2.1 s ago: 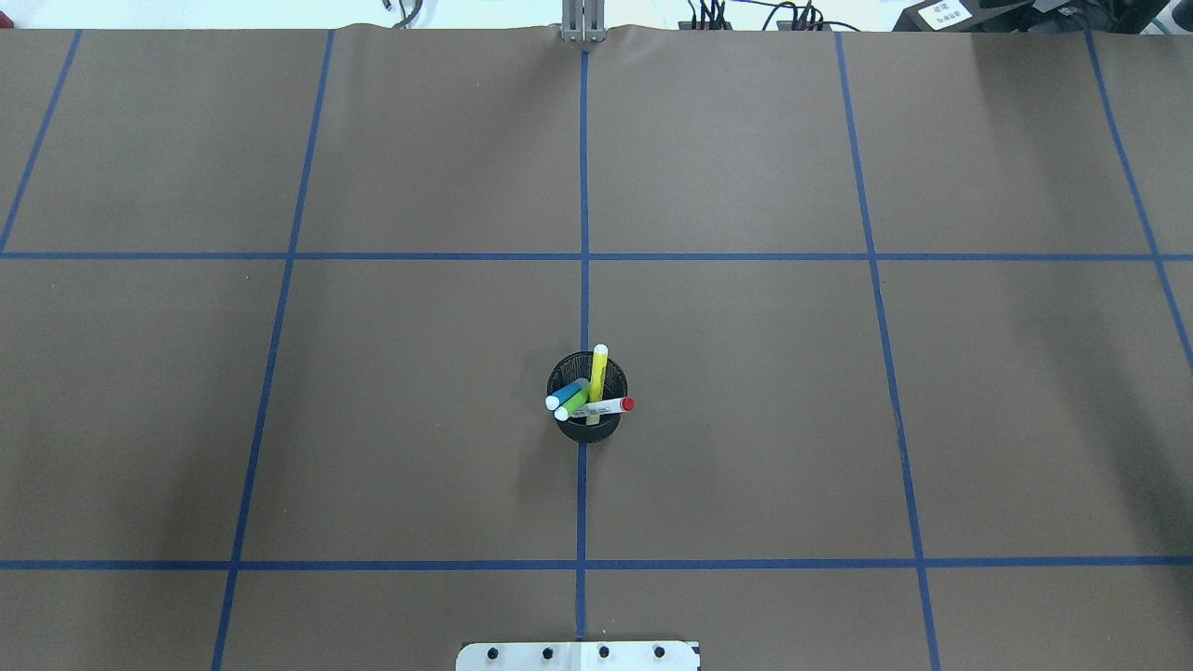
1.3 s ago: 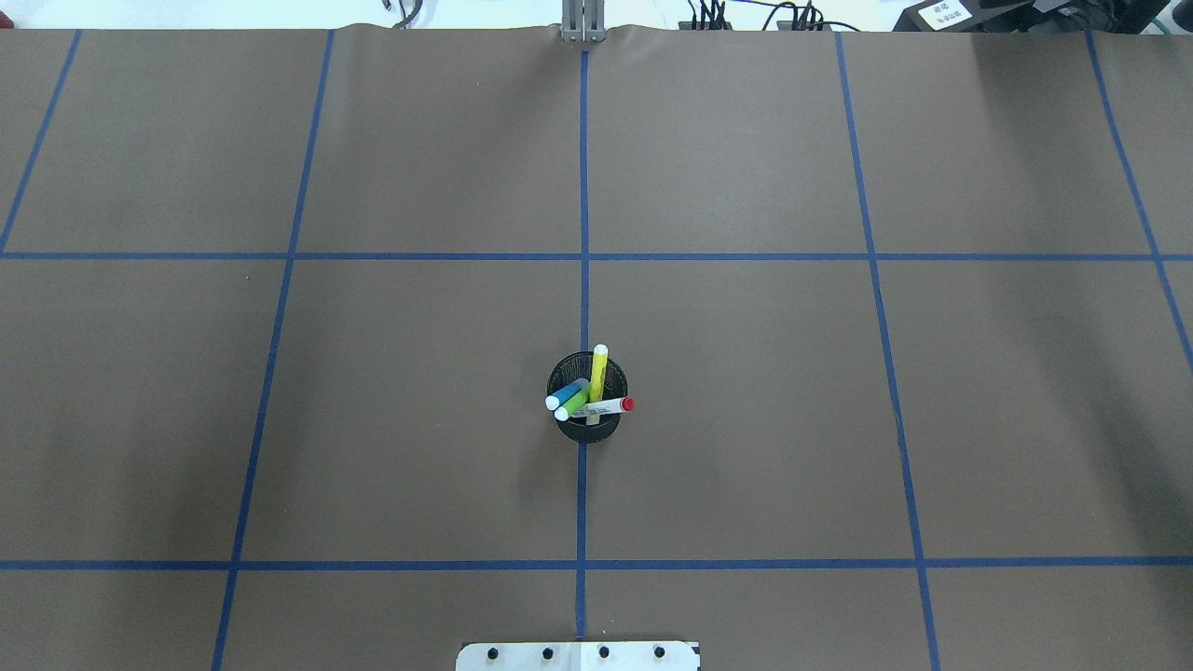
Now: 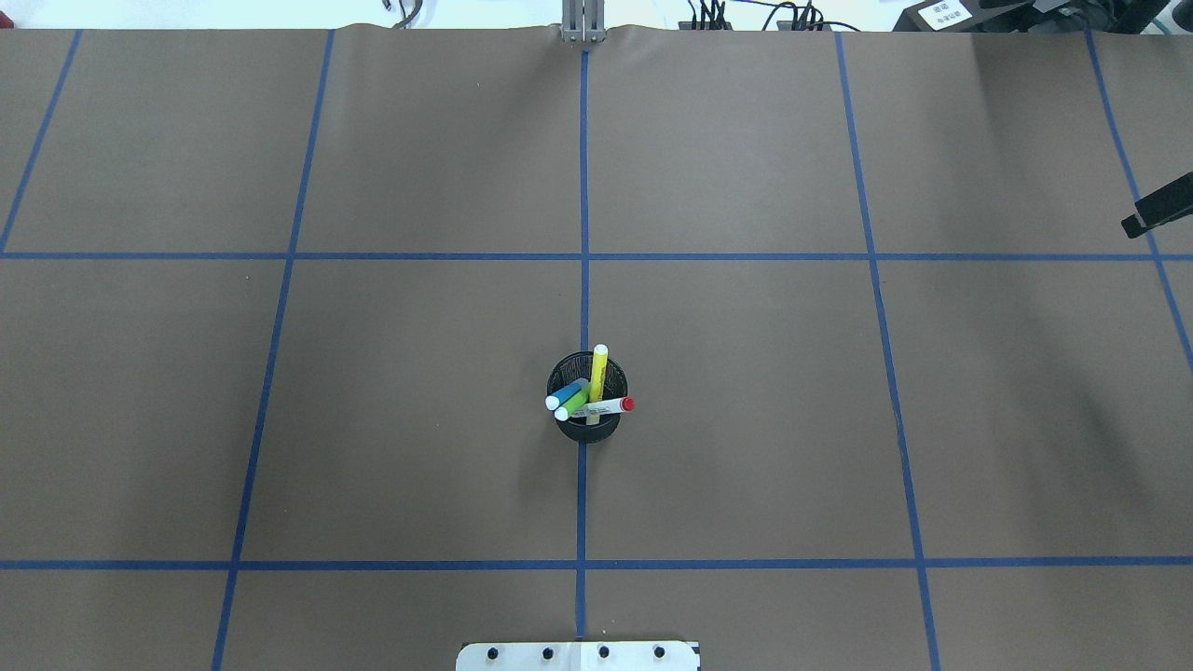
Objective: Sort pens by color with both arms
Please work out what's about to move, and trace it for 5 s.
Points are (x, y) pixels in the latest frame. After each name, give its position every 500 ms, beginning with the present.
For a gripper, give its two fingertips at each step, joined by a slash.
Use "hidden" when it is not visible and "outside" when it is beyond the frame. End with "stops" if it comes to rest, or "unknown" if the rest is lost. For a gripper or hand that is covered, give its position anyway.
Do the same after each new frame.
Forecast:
robot's left gripper: outside (77, 172)/(143, 160) (240, 226)/(306, 209) (371, 296)/(440, 276) (459, 367)/(527, 350) (509, 389)/(561, 375) (533, 409)/(574, 398) (543, 409)/(567, 402) stops

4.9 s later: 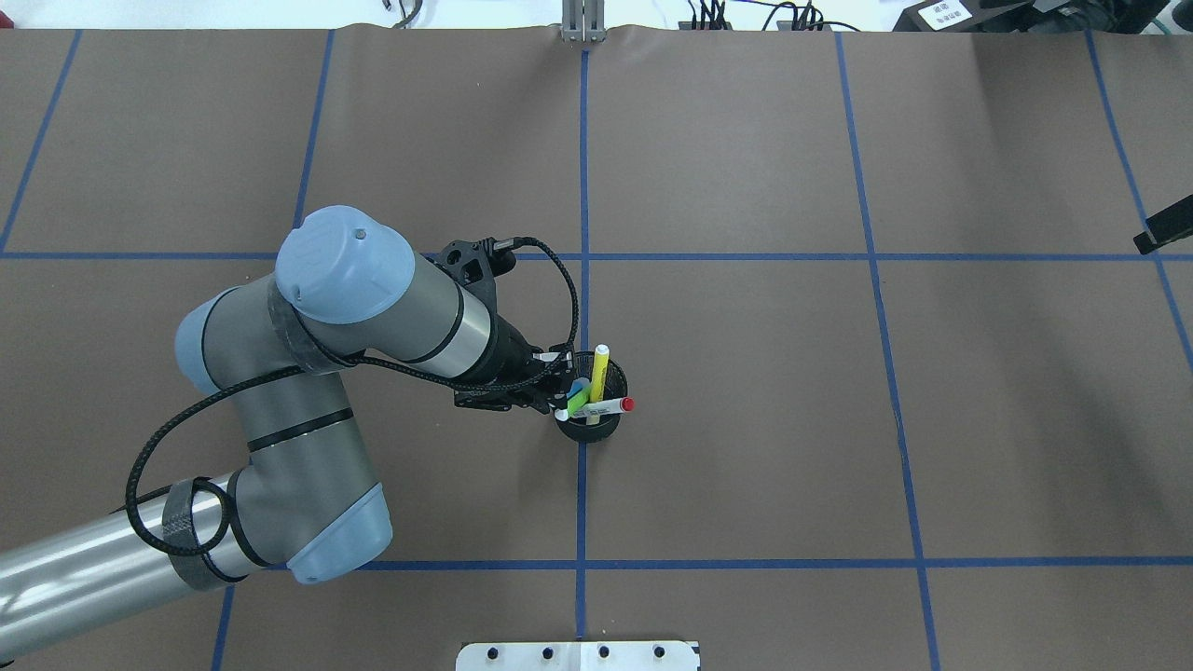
blue marker: (567, 390) (562, 383) (556, 376) (543, 354) (531, 300) (530, 221) (567, 175) (615, 165) (636, 190) (643, 204) (644, 206)
robot's left gripper: (548, 403)/(561, 400) (547, 394)/(560, 390) (544, 386)/(557, 382) (530, 370)/(544, 365) (508, 307)/(522, 302) (507, 232)/(520, 227) (567, 174)/(578, 169) (617, 166)/(628, 162) (631, 211)/(642, 208) (631, 229)/(648, 226) (625, 217)/(689, 207)

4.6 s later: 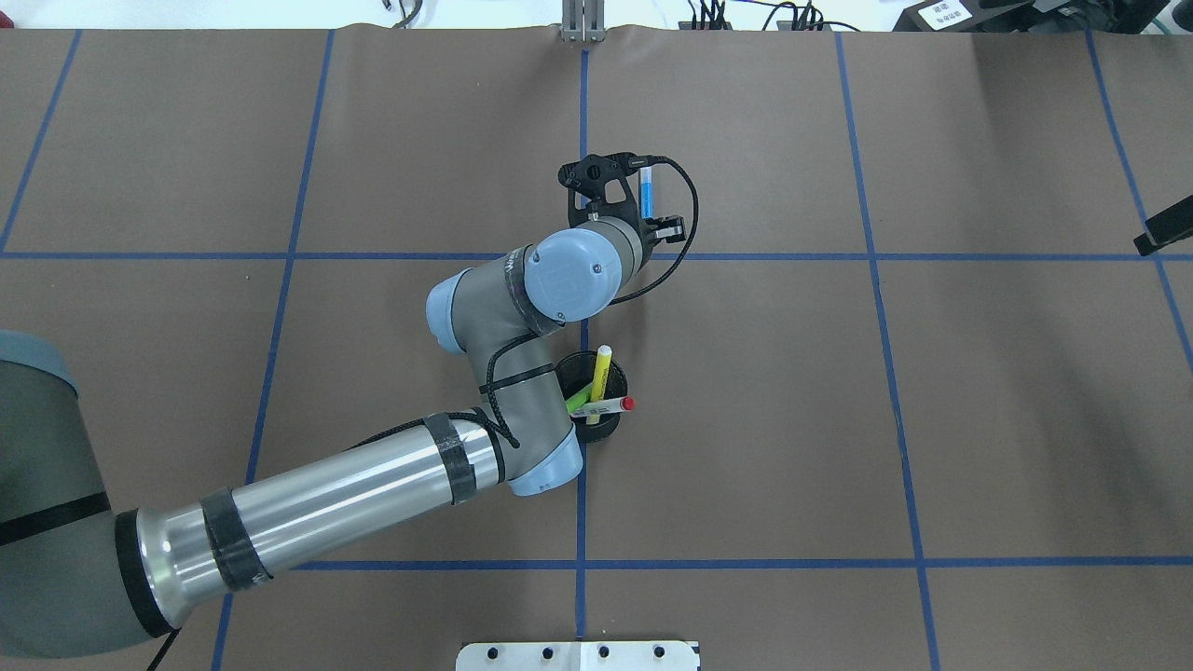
robot's left gripper: (627, 229)/(656, 224) (630, 207)/(696, 197) (606, 213)/(679, 203) (471, 231)/(549, 232) (304, 224)/(383, 243) (219, 247)/(298, 268) stops
robot's right gripper: (1142, 247)/outside (1141, 245)/outside (1140, 243)/outside (1127, 234)/outside (1025, 224)/(1098, 221) (868, 243)/(940, 257) (716, 307)/(786, 340) (636, 365)/(700, 413) (605, 379)/(664, 424) (603, 392)/(636, 417) (614, 401)/(631, 414)

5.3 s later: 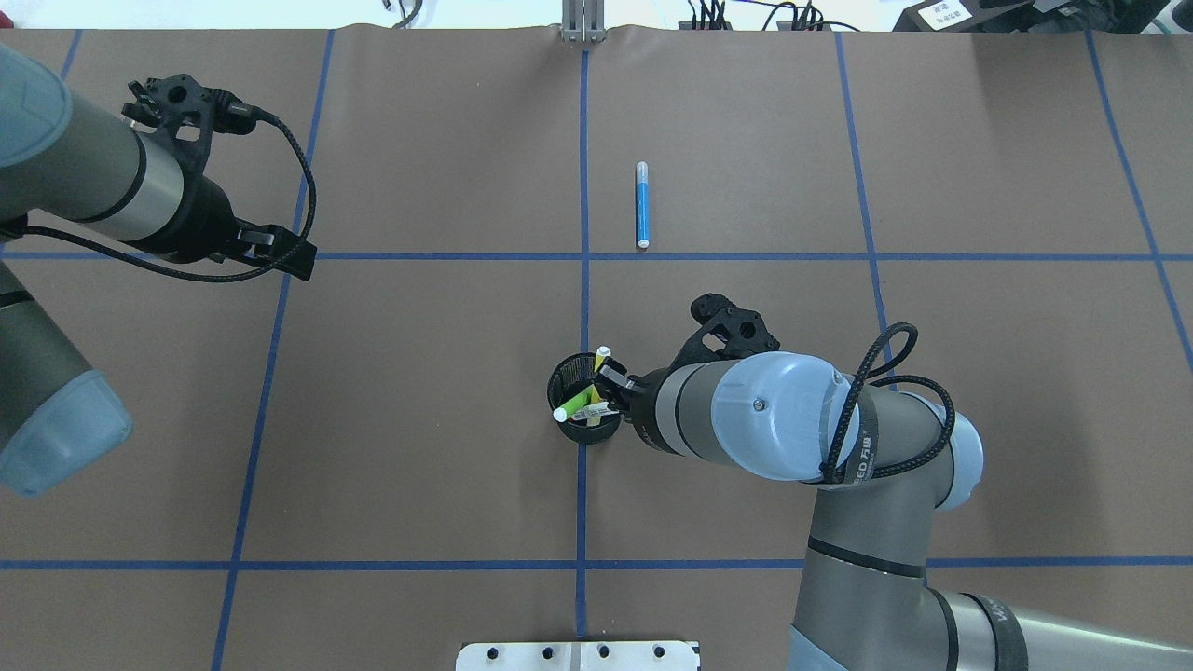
white marker with red cap: (598, 408) (597, 395) (610, 391) (618, 372) (623, 305) hidden hidden (585, 175) (585, 189) stops
robot's right gripper: (615, 401)/(628, 411) (613, 386)/(626, 395) (636, 378)/(649, 389) (649, 366)/(663, 378) (652, 290)/(665, 303) (627, 213)/(637, 226) (600, 159)/(607, 171) (595, 135)/(601, 148) (599, 163)/(604, 175) (588, 176)/(594, 188) (578, 169)/(594, 193)

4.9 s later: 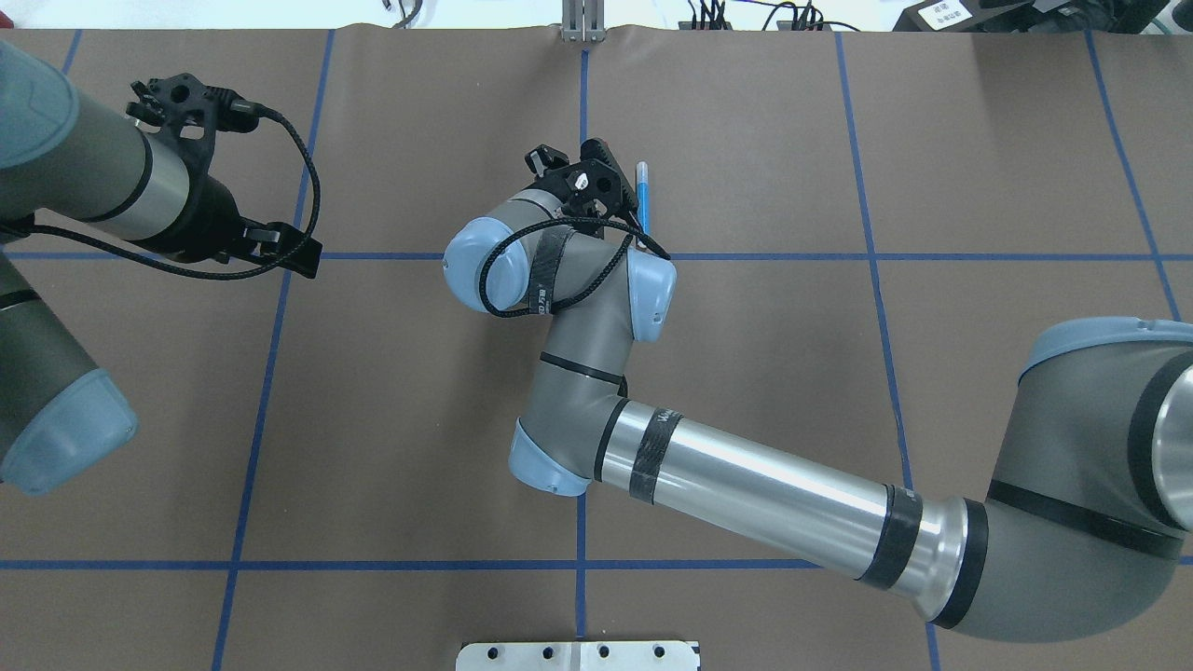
robot's left gripper: (230, 254)/(310, 268) (230, 254)/(310, 268) (243, 247)/(324, 259) (321, 263)/(403, 259) (404, 318)/(484, 310) (460, 355)/(538, 346) (501, 354)/(574, 346) (533, 383)/(578, 379) (545, 394)/(577, 391) stops
robot's right gripper: (581, 172)/(593, 191) (552, 150)/(591, 202) (571, 155)/(626, 205) (660, 177)/(732, 208) (727, 205)/(804, 225) (750, 224)/(827, 239) stops

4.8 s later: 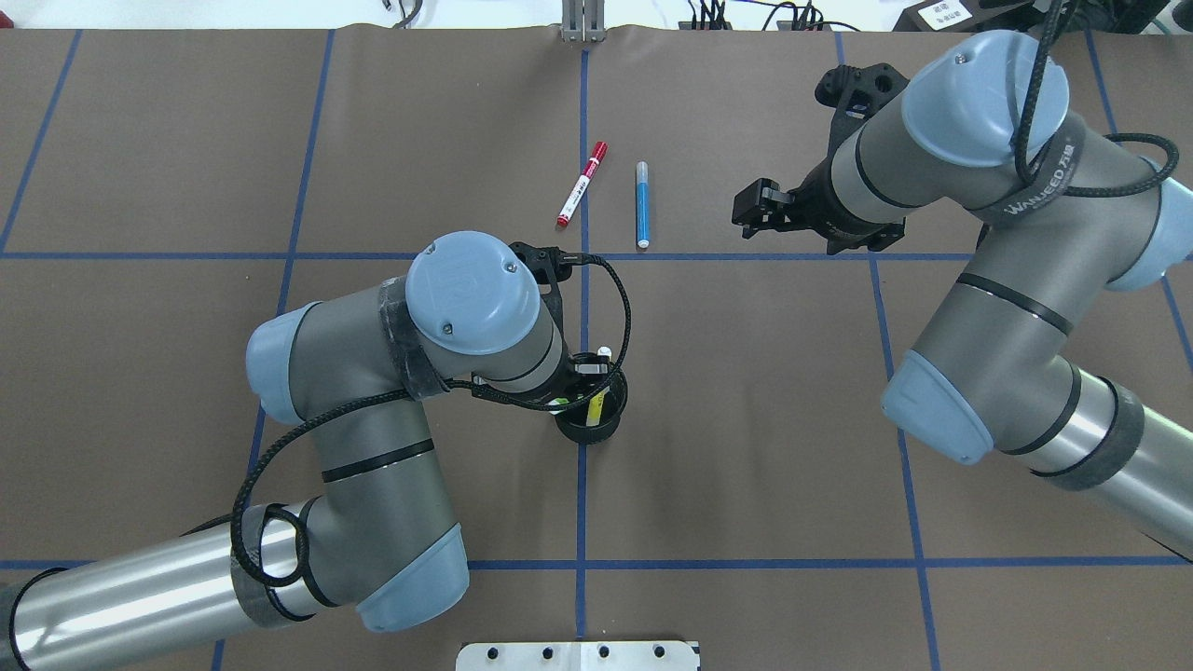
green marker: (578, 401) (578, 401) (577, 400) (576, 399) hidden hidden (550, 337) (541, 293) (529, 240) (518, 186) (524, 166)
robot's left gripper: (540, 397)/(572, 395) (542, 401)/(573, 399) (549, 403)/(567, 402) (552, 403)/(569, 401) (559, 400)/(575, 399) (553, 382)/(569, 381) (537, 343)/(554, 342) (512, 287)/(529, 285) (506, 228)/(521, 227) (498, 179)/(511, 177) (521, 150)/(533, 149)

